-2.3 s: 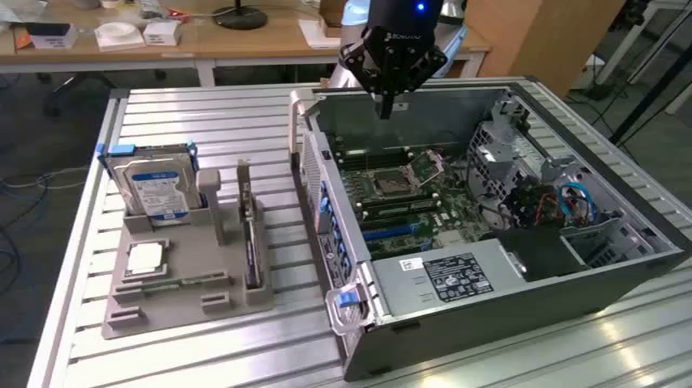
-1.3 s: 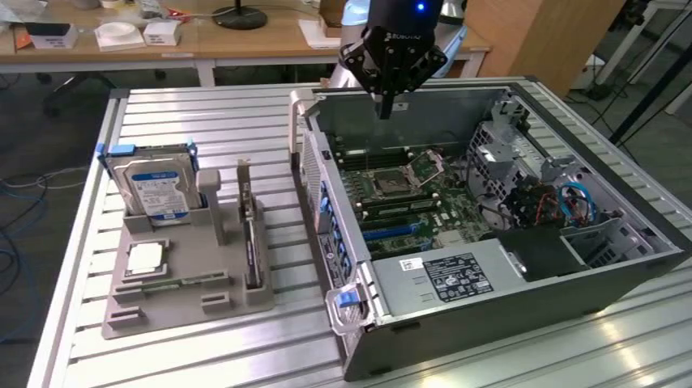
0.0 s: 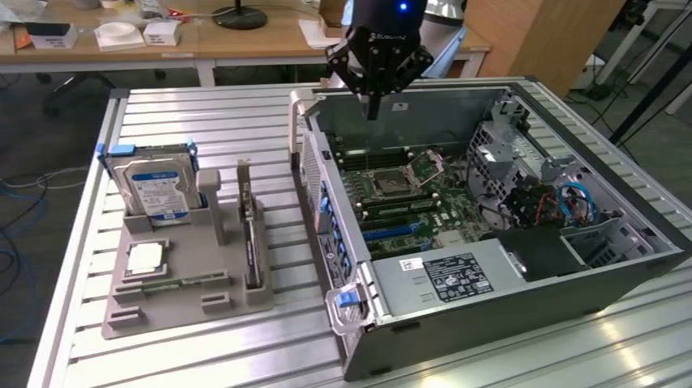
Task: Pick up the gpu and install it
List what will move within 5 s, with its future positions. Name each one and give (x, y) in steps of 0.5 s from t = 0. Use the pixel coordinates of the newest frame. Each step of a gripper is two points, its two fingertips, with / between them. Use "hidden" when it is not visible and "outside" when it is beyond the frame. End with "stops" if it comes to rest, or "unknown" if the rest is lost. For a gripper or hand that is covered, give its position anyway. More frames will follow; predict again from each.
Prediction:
gripper: (368, 118)/(368, 118) (360, 119)/(359, 119) (351, 119)/(351, 119) (342, 120)/(342, 120) (333, 121)/(333, 121) (325, 122)/(324, 122) (317, 123)/(316, 123) (307, 123)/(307, 123) (298, 124)/(298, 124) (290, 125)/(289, 125) (280, 126)/(279, 126)

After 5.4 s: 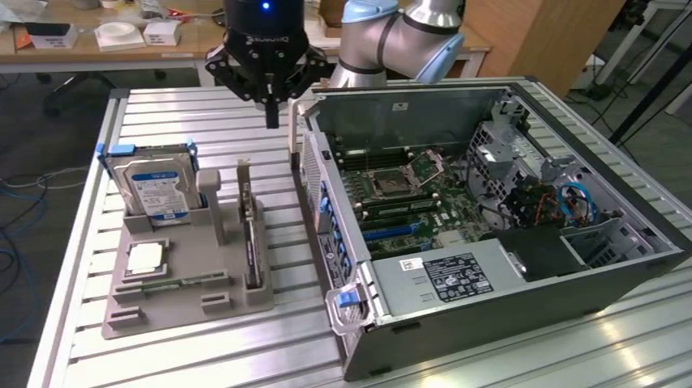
gripper: (271, 127)/(271, 127) (261, 127)/(260, 128) (251, 128)/(250, 128) (242, 129)/(242, 129) (238, 129)/(238, 129) (234, 130)/(234, 130) (229, 130)/(228, 130) (228, 130)/(228, 130) (228, 130)/(228, 130) (230, 130)/(226, 130) (238, 130)/(218, 131)

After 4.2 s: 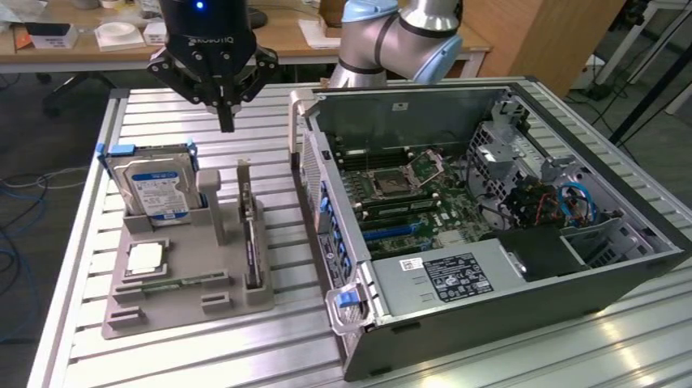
gripper: (228, 130)/(228, 130) (231, 130)/(225, 131) (241, 129)/(214, 130) (249, 128)/(206, 129) (249, 128)/(206, 130) (249, 130)/(206, 132) (249, 132)/(206, 134) (250, 135)/(206, 137) (250, 138)/(206, 140) (251, 142)/(207, 144) (252, 145)/(207, 148)

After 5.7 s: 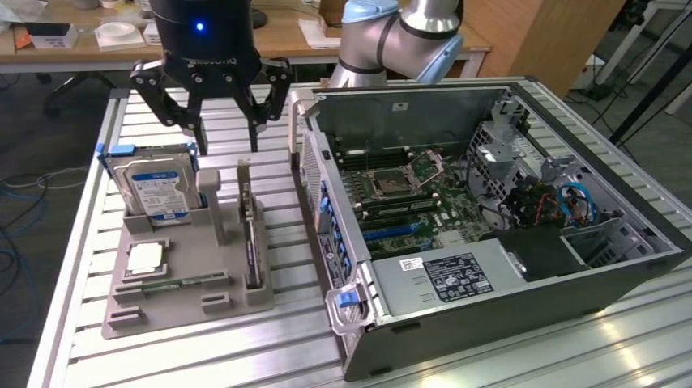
gripper: (252, 150)/(207, 152) (253, 152)/(207, 155) (253, 152)/(207, 155) (256, 155)/(210, 158) (261, 161)/(217, 164) (263, 167)/(219, 170) (264, 173)/(221, 175) (264, 178)/(222, 181) (264, 184)/(223, 187) (265, 189)/(224, 192) (265, 195)/(225, 198)

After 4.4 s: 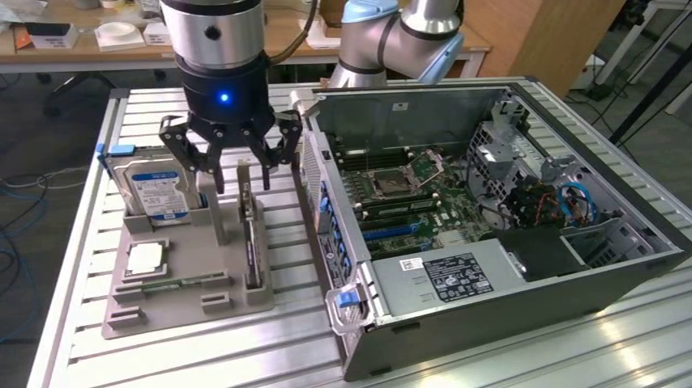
gripper: (265, 188)/(224, 191) (265, 194)/(224, 197) (266, 199)/(226, 202) (266, 204)/(227, 207) (266, 209)/(227, 212) (267, 214)/(228, 218) (267, 220)/(229, 223) (268, 225)/(230, 229) (268, 230)/(231, 234) (269, 235)/(232, 239) (269, 239)/(233, 243)

